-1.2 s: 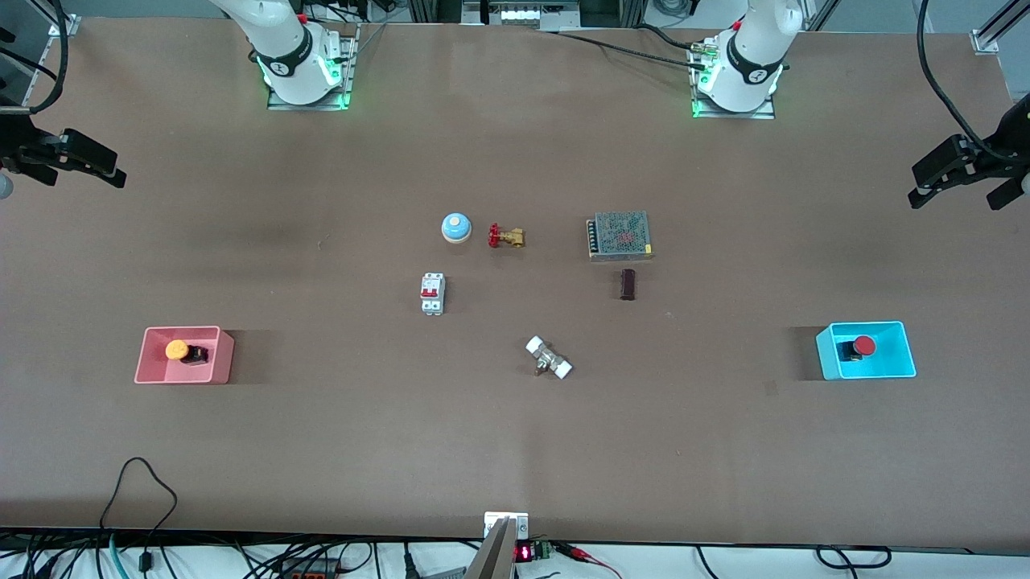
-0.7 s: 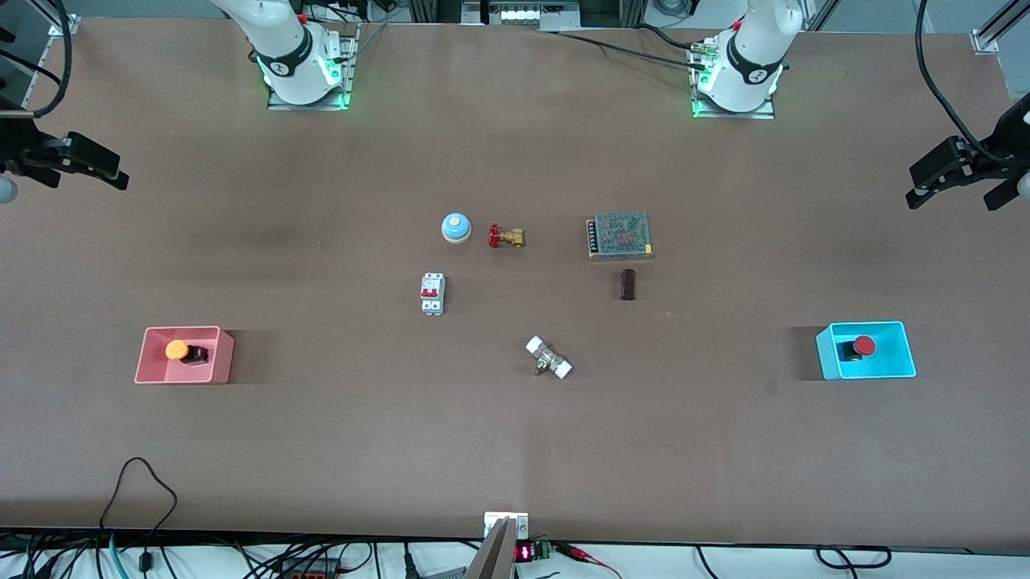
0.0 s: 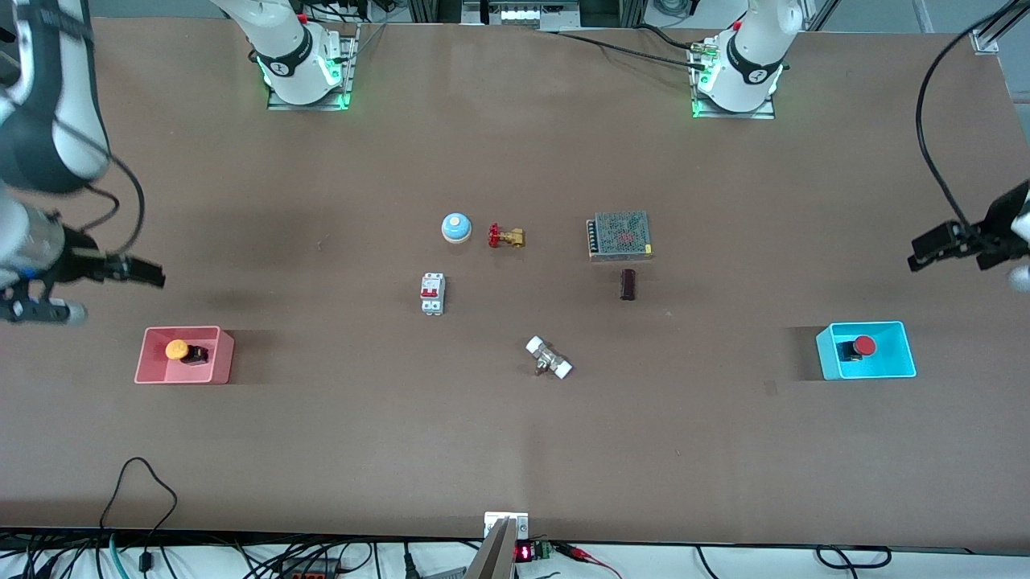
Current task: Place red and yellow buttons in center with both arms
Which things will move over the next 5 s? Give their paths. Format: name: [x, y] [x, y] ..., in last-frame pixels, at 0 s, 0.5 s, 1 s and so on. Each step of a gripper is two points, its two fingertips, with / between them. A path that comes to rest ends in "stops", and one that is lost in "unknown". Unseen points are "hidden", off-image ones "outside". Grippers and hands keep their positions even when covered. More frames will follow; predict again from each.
yellow push button: [185, 351] [185, 351] [185, 351] [185, 351] [185, 351] [185, 351] [180, 353] [205, 341] [257, 317] [344, 314] [365, 313]
red push button: [858, 347] [858, 347] [858, 347] [858, 347] [858, 347] [858, 347] [869, 347] [845, 339] [789, 325] [716, 320] [683, 321]
robot's left gripper: [913, 266]/[977, 264] [902, 310]/[958, 311] [860, 335]/[908, 336] [849, 343]/[894, 343] [844, 345]/[882, 345] [850, 346]/[872, 346] [865, 351]/[885, 351] [875, 331]/[898, 332] [784, 322]/[806, 322] [710, 320]/[731, 317] [667, 324]/[686, 321]
robot's right gripper: [104, 276]/[159, 281] [126, 343]/[175, 349] [142, 358]/[190, 361] [150, 358]/[197, 357] [163, 356]/[208, 355] [168, 355]/[206, 355] [176, 356]/[196, 355] [147, 358]/[170, 356] [248, 326]/[270, 323] [330, 319]/[350, 319] [348, 317]/[367, 318]

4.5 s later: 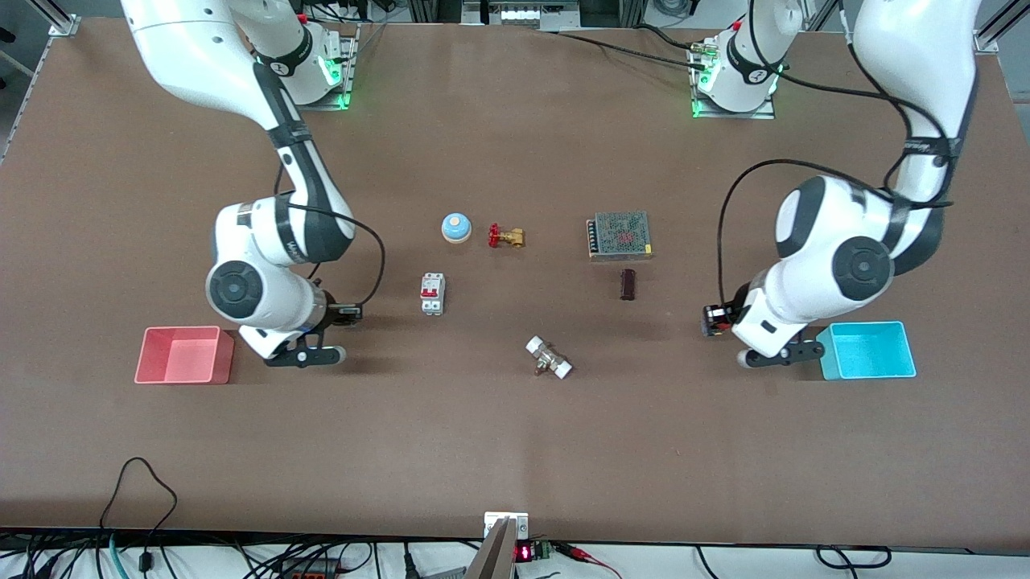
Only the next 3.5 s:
yellow push button: [344, 314] [365, 313] stops
red push button: [716, 320] [683, 321] [667, 322] stops
robot's left gripper: [710, 320]/[731, 317] [667, 324]/[686, 321] [658, 323]/[680, 319] [670, 334]/[703, 327] [727, 318]/[771, 309] [794, 281]/[850, 276] [845, 267]/[905, 267] [897, 256]/[962, 258]
robot's right gripper: [330, 319]/[350, 319] [348, 317]/[367, 318] [360, 316]/[381, 316] [335, 328]/[379, 330] [289, 312]/[338, 316] [196, 293]/[250, 302] [67, 264]/[127, 273] [61, 225]/[124, 232]

